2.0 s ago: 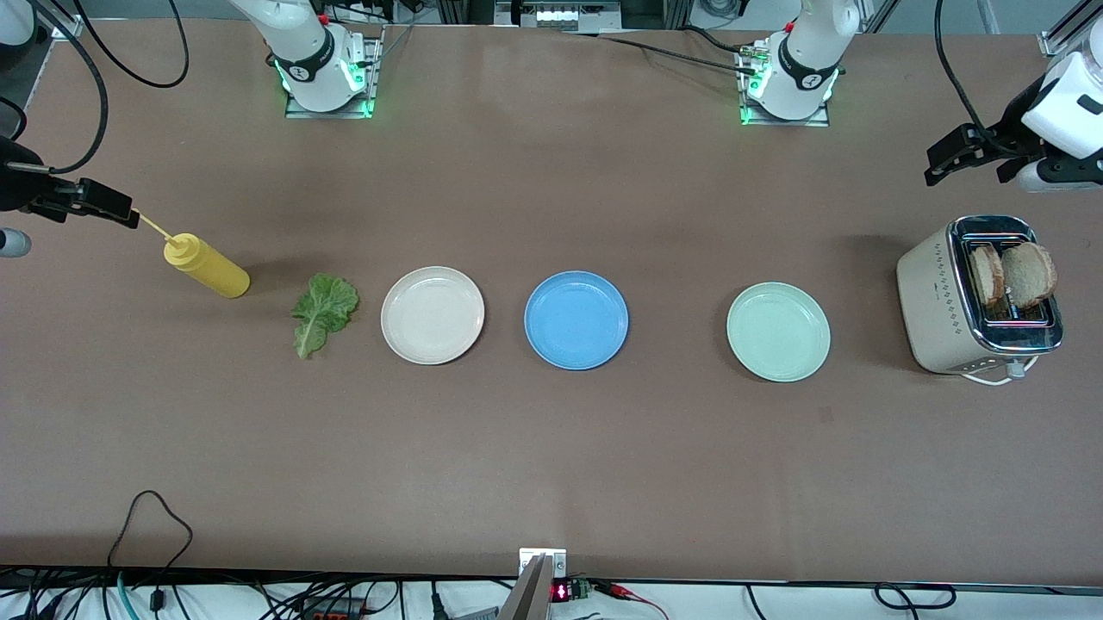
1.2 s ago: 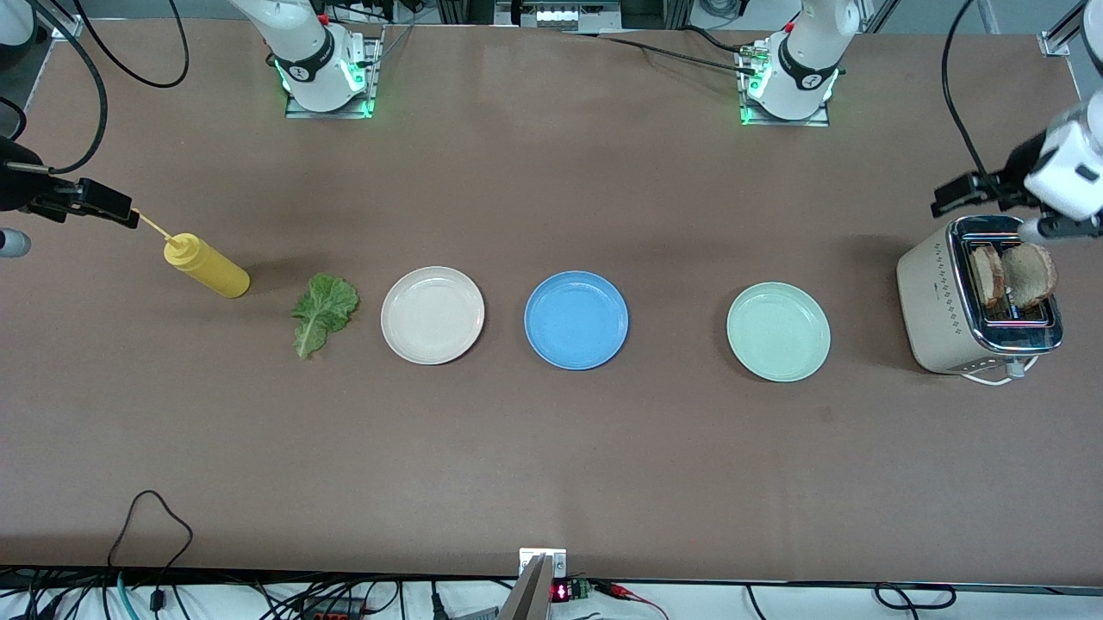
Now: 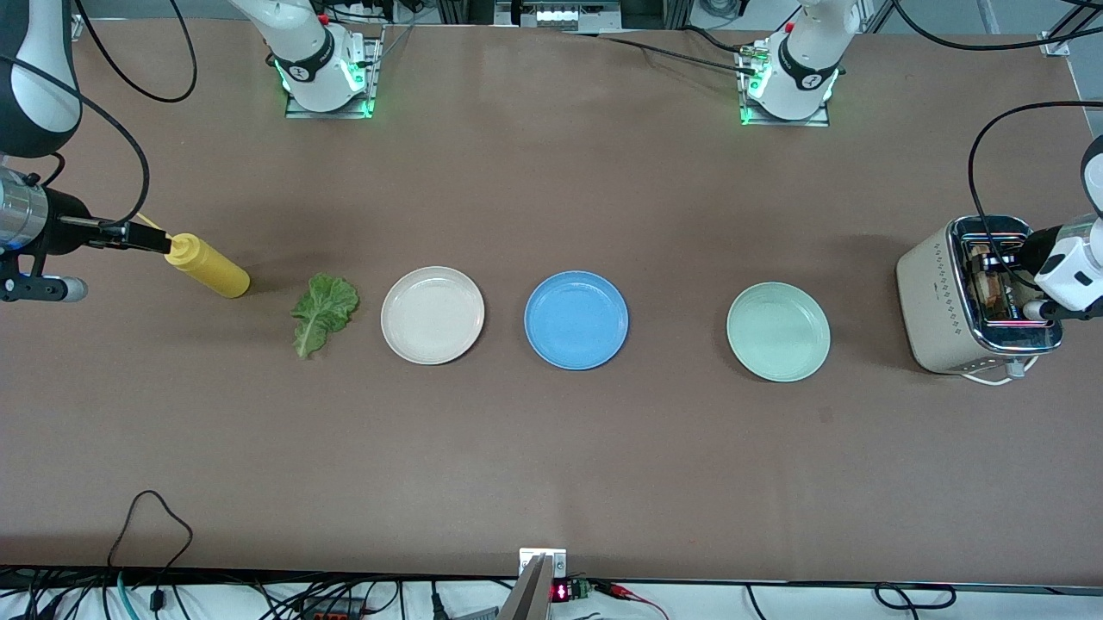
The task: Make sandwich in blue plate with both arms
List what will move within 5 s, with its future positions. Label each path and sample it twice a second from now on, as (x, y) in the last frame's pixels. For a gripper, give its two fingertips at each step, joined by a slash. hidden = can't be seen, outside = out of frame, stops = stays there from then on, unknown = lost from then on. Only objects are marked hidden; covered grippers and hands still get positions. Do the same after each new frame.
bread slice: (988, 277) (994, 272) (986, 254) (803, 269) (668, 285) (587, 300) (564, 307) (560, 313) (564, 318) (573, 322) (582, 327)
green lettuce leaf: (324, 312) (324, 312) (324, 312) (324, 312) (324, 312) (324, 312) (324, 311) (324, 309) (332, 303) (345, 294) (358, 284)
robot's left gripper: (967, 268)/(986, 267) (1001, 257)/(1006, 257) (1010, 231)/(1016, 232) (808, 231)/(814, 233) (669, 269)/(674, 270) (579, 277)/(584, 278) (556, 289)/(561, 289) (560, 294)/(564, 294) (576, 308)/(583, 308) (598, 335)/(633, 333) (657, 331)/(711, 337)
robot's right gripper: (104, 242)/(165, 247) (109, 247)/(170, 251) (154, 290)/(211, 291) (222, 323)/(274, 326) (242, 339)/(290, 345) (278, 342)/(322, 353) (289, 337)/(330, 348) (304, 340)/(318, 344) (299, 342)/(300, 342) (284, 333)/(286, 333) (330, 321)/(331, 322)

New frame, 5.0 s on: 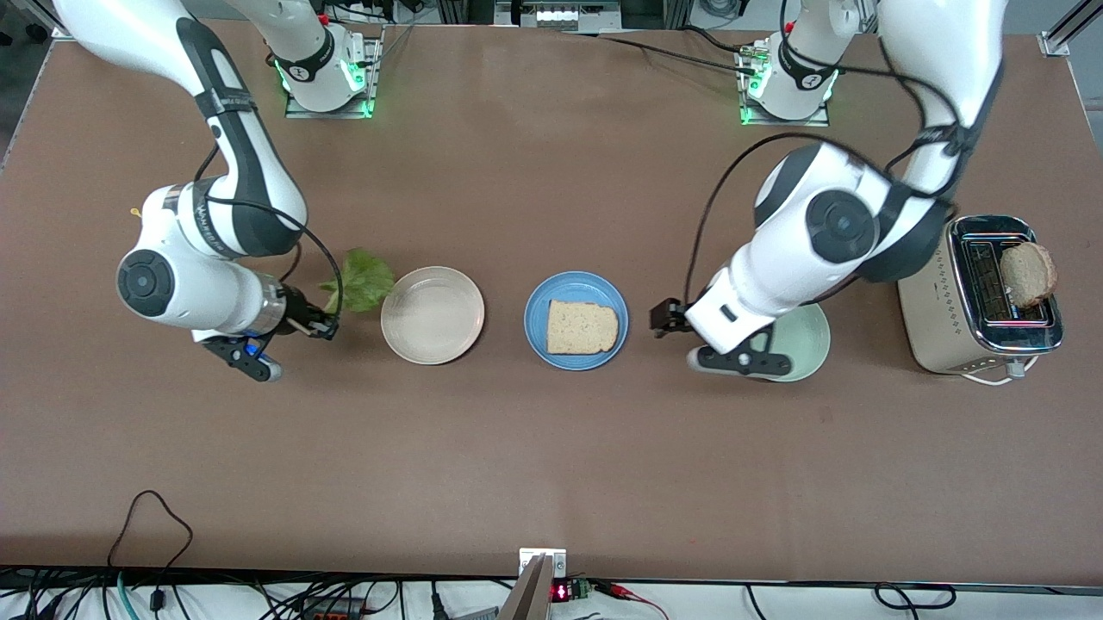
green lettuce leaf: (358, 284) (449, 295) (520, 316) (566, 319) (576, 320) stops
robot's left gripper: (661, 331)/(715, 337) (792, 348)/(854, 353) (958, 309)/(1030, 301) (962, 246)/(1033, 240) (951, 227)/(1019, 221) (945, 214)/(1013, 208) (941, 218)/(1008, 212) (949, 221)/(1015, 213) (940, 224)/(1004, 218) (927, 226)/(991, 222) (916, 230)/(982, 228)
robot's right gripper: (333, 320)/(334, 321) (406, 319)/(407, 320) (483, 338)/(484, 339) (533, 336)/(533, 337) (549, 342)/(550, 346) (549, 329)/(551, 357) (495, 328)/(506, 372) (373, 309)/(403, 348) (225, 287)/(276, 305) (110, 248)/(173, 258) (86, 224)/(148, 229)

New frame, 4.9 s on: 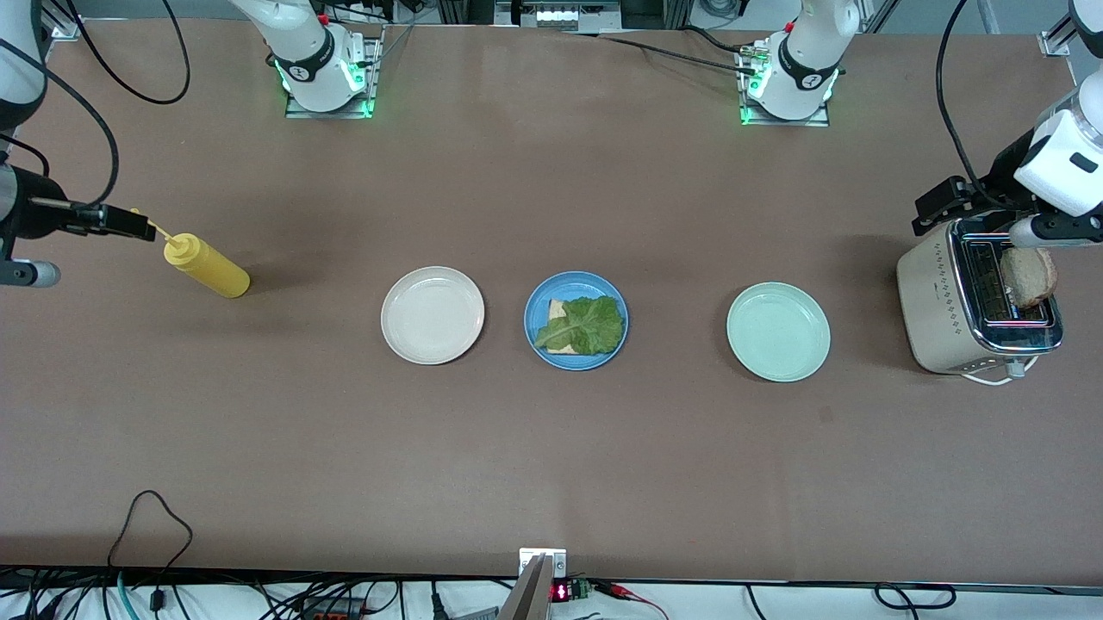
robot's right gripper: (88, 229)/(150, 234) (87, 211)/(143, 219) (82, 192)/(112, 211) (122, 206)/(130, 230) (114, 215)/(129, 221) (93, 229)/(118, 211) (77, 241)/(104, 205) (89, 246)/(113, 203) (112, 255)/(134, 213) (141, 264)/(161, 223) (162, 282)/(182, 242)

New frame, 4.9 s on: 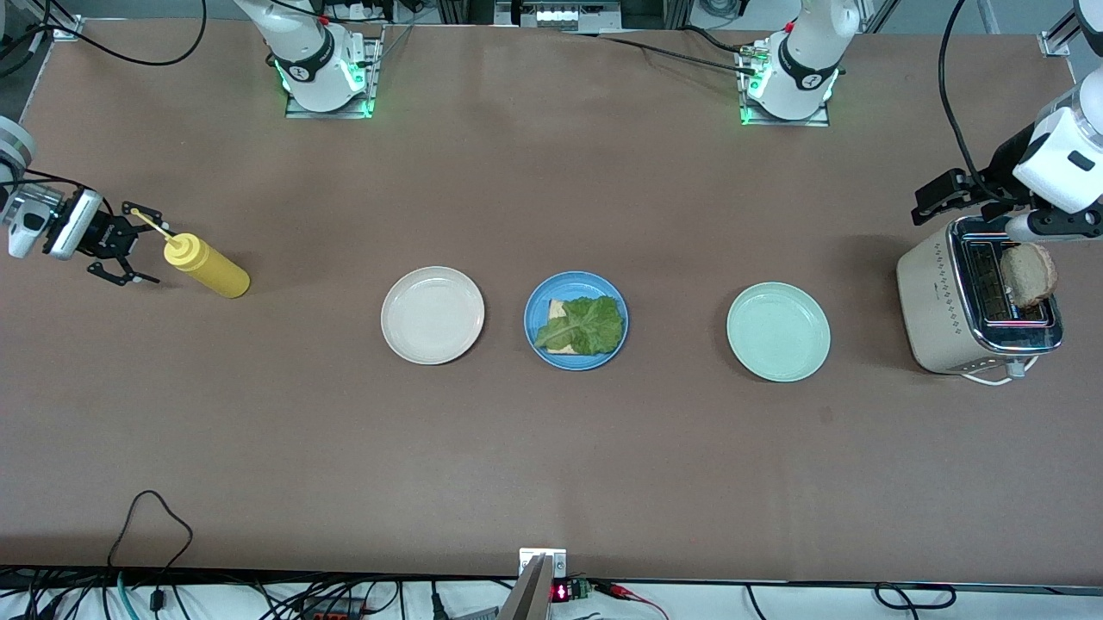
yellow mustard bottle: (207, 265) (207, 265) (207, 265) (207, 265) (207, 265) (207, 270) (208, 275) (202, 283) (194, 293) (262, 282) (330, 270)
robot's left gripper: (916, 219)/(980, 217) (916, 219)/(980, 217) (916, 219)/(980, 217) (919, 221)/(983, 218) (920, 222)/(984, 220) (920, 223)/(985, 220) (920, 223)/(985, 221) (921, 224)/(986, 221) (925, 227)/(989, 224) (920, 235)/(983, 231) (1007, 258)/(1067, 245)
robot's right gripper: (159, 280)/(180, 239) (174, 289)/(196, 249) (166, 290)/(190, 251) (182, 292)/(205, 253) (201, 295)/(222, 256) (220, 299)/(238, 259) (228, 296)/(240, 269) (229, 311)/(242, 284) (206, 323)/(218, 293) (236, 319)/(248, 286) (284, 297)/(297, 264)

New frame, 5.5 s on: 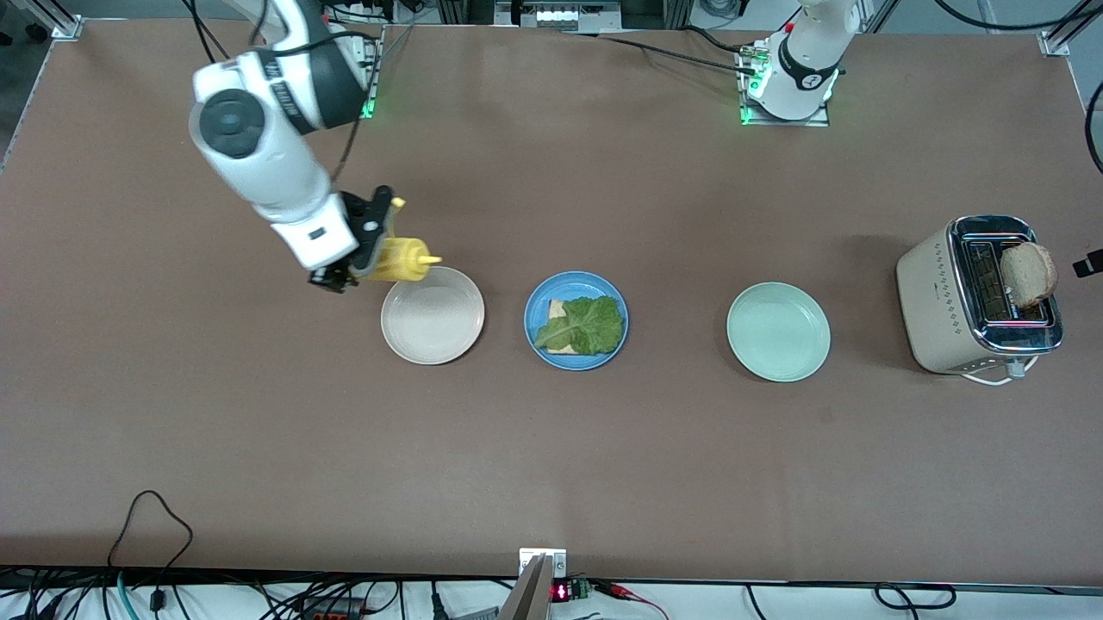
bread slice: (1027, 274) (1027, 274) (1027, 274) (1027, 274) (1027, 274) (1028, 274) (1044, 269) (1028, 254) (941, 217) (719, 280) (624, 305)
yellow mustard bottle: (391, 260) (445, 267) (470, 272) (461, 282) (372, 276) (280, 269) (204, 253) (159, 244) (184, 251) (208, 257) (211, 258)
robot's left gripper: (1079, 271)/outside (1057, 277)/outside (1033, 270)/(1077, 265) (1024, 268)/(1064, 264) (1022, 268)/(1056, 265) (1024, 268)/(1044, 266) (1032, 269)/(1037, 268) outside (966, 201)/(969, 203) (743, 263)/(746, 266) (637, 292)/(640, 294)
robot's right gripper: (352, 284)/(363, 253) (415, 290)/(424, 262) (440, 293)/(448, 267) (432, 301)/(441, 274) (357, 310)/(371, 279) (256, 300)/(267, 265) (185, 286)/(191, 252) (178, 278)/(184, 249) (212, 281)/(218, 254) (235, 283)/(241, 256) (239, 284)/(245, 259)

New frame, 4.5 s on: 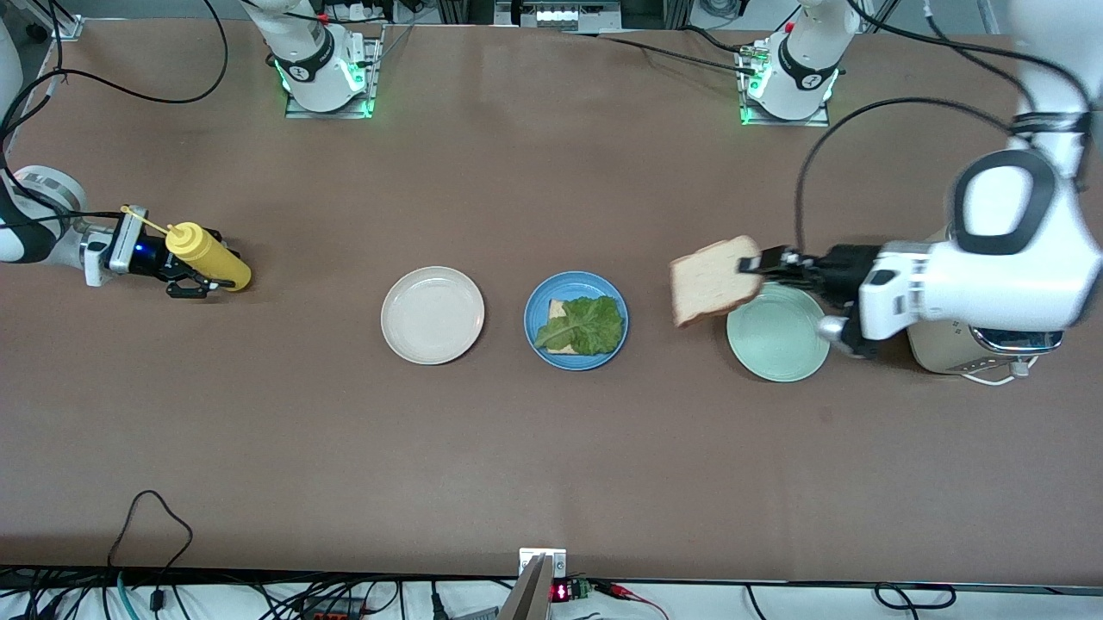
bread slice: (715, 281) (622, 306) (587, 311) stops
robot's left gripper: (740, 264)/(743, 266) (635, 293)/(639, 294) (605, 299)/(608, 300) (586, 296)/(589, 298) (589, 300)/(593, 301) (603, 320)/(623, 325) (626, 322)/(649, 332) (713, 303)/(753, 318) (830, 313)/(887, 324) (940, 270)/(1011, 269) (938, 236)/(1005, 233)
robot's right gripper: (235, 283)/(241, 256) (239, 284)/(245, 259) (234, 288)/(244, 252) (225, 289)/(237, 249) (191, 283)/(207, 244) (148, 283)/(164, 241) (92, 270)/(104, 222) (26, 242)/(37, 183) (59, 233)/(95, 181) (94, 203)/(162, 188) (73, 220)/(144, 216)

